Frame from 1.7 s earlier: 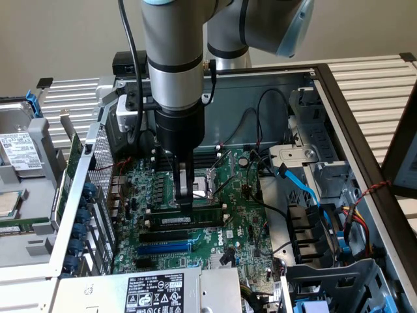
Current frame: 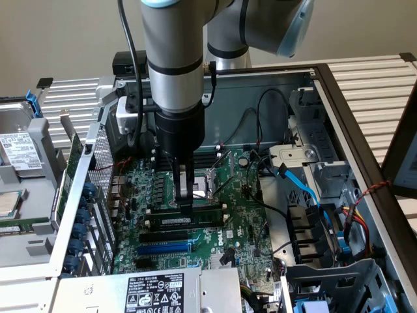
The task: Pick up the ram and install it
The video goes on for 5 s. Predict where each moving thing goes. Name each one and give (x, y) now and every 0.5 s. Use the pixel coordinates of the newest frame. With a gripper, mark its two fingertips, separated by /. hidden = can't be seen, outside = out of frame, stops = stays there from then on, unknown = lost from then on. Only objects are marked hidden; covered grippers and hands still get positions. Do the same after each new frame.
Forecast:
black robot gripper: (186, 214)/(186, 211) (186, 214)/(186, 211) (186, 214)/(186, 211) (186, 215)/(186, 211) (186, 215)/(186, 211) (186, 215)/(185, 211) (186, 215)/(185, 211) (186, 214)/(185, 211) (187, 210)/(186, 207) (188, 206)/(187, 204) (188, 204)/(188, 202)

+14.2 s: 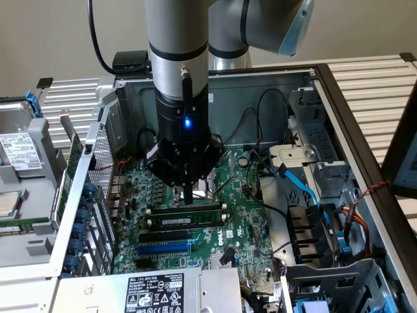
black robot gripper: (186, 204)/(190, 203) (186, 204)/(190, 203) (186, 204)/(190, 203) (186, 203)/(190, 203) (187, 203)/(191, 203) (189, 203)/(194, 203) (194, 203)/(198, 203) (198, 204)/(203, 204) (201, 207)/(205, 207) (204, 209)/(208, 209) (207, 211)/(211, 211)

